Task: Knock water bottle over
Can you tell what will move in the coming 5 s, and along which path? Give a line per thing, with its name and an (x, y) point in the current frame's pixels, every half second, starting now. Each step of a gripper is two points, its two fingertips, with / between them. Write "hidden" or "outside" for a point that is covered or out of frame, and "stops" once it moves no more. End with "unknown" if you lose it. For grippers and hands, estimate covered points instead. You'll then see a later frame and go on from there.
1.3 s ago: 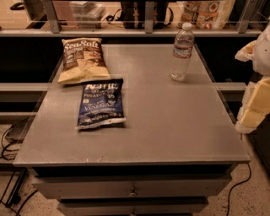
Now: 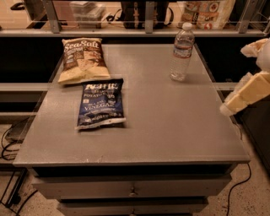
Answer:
clear plastic water bottle: (182, 53) (182, 53) (182, 53) (182, 53) (182, 53) (182, 53) (182, 53) (181, 51) (176, 49) (174, 57) (171, 66)
robot gripper with yellow fingers: (223, 111)/(242, 51) (212, 97)/(235, 45) (201, 84)/(229, 39) (195, 83)/(223, 41) (182, 80)/(208, 45) (174, 75)/(198, 46) (167, 67)/(187, 46) (168, 58)/(180, 44) (164, 55)/(173, 43) (165, 66)/(169, 52) (165, 76)/(165, 60)

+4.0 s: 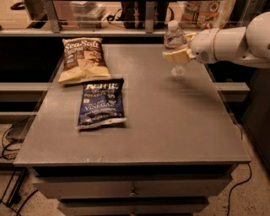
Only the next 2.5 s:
clear plastic water bottle: (176, 49) (174, 57) (171, 66) (171, 74) (174, 82) (176, 86)
robot gripper with yellow fingers: (164, 55)/(173, 43) (165, 66)/(169, 52) (165, 76)/(165, 60) (167, 86)/(164, 68) (171, 94)/(167, 75) (173, 100)/(168, 80)

